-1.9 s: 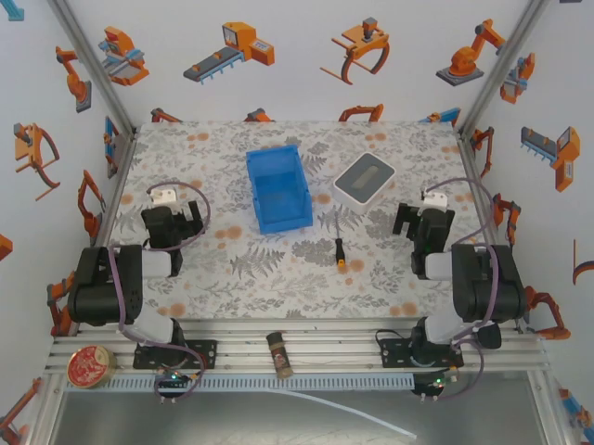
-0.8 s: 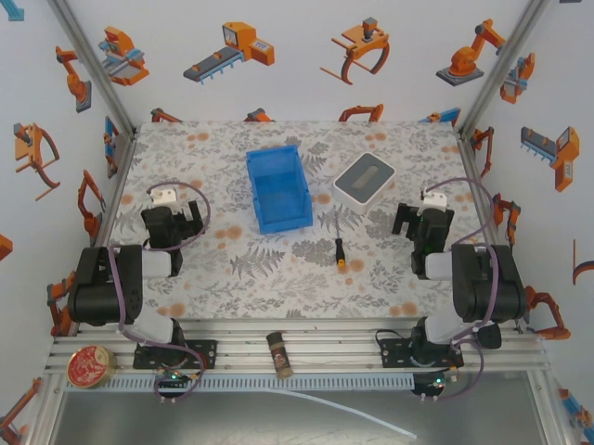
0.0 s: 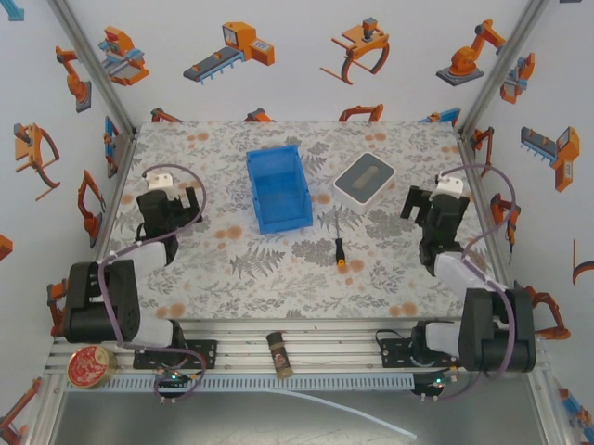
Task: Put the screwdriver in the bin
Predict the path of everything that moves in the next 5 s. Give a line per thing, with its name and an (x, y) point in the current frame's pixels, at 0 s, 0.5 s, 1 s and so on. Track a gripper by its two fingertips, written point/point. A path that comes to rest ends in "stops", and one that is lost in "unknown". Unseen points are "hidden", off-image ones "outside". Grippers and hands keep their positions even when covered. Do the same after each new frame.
black and orange screwdriver: (340, 248) (340, 248) (340, 248) (340, 248) (340, 248) hidden hidden hidden hidden hidden (280, 190)
left gripper: (200, 221)/(156, 229) (194, 212)/(161, 215) (206, 224)/(184, 229) (212, 231)/(193, 236) (214, 234)/(195, 240) (215, 235)/(195, 242) (215, 237)/(196, 243) (216, 238)/(197, 245) (217, 241)/(198, 248) (219, 244)/(199, 251) (220, 245)/(199, 253)
right gripper: (404, 217)/(449, 228) (388, 225)/(430, 239) (350, 244)/(387, 247) (333, 254)/(364, 254) (332, 257)/(357, 256) (335, 257)/(354, 256) (338, 254)/(352, 254) (342, 252)/(350, 252) (341, 239)/(349, 239) (309, 213)/(316, 212) (279, 203)/(286, 202)

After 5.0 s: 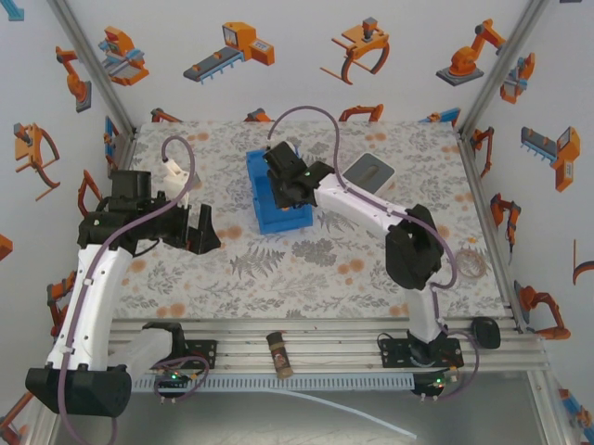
black and orange screwdriver: (280, 189) (276, 198) (272, 202) stops
left gripper: (220, 245)/(199, 253) (221, 246)/(199, 253) (221, 246)/(199, 253) (221, 246)/(199, 253) (221, 246)/(199, 254) (220, 245)/(199, 253) (218, 242)/(198, 251) (213, 242)/(189, 249) (209, 242)/(180, 246) (205, 241)/(172, 245) (202, 239)/(164, 247)
right gripper: (279, 203)/(287, 201) (275, 208)/(282, 207) (272, 212)/(279, 210) (270, 213)/(280, 210) (269, 214)/(282, 210) (268, 208)/(289, 203) (268, 191)/(305, 185) (322, 212)/(364, 216) (375, 233)/(422, 246) (396, 240)/(443, 255) (395, 237)/(439, 249)

